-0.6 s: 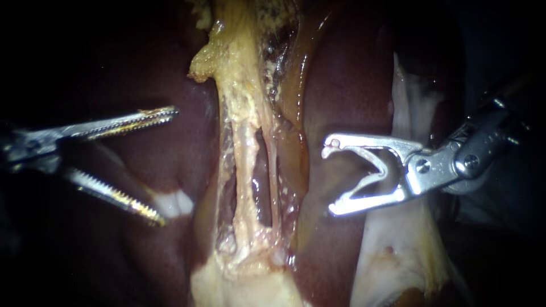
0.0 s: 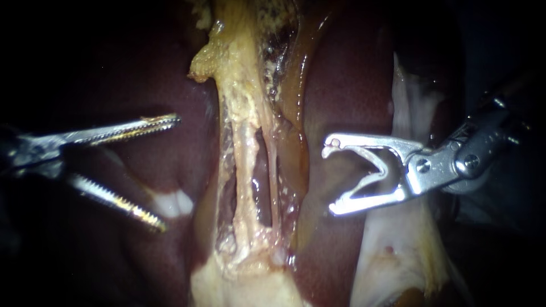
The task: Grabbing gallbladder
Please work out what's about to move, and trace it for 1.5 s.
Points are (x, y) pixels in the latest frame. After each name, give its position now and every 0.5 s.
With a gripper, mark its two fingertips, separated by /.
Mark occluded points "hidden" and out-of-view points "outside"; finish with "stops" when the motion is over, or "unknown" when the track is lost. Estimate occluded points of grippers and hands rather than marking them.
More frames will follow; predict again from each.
left gripper: (179, 119)/(165, 229) (188, 70)/(191, 163) (204, 41)/(219, 99) (202, 31)/(221, 79)

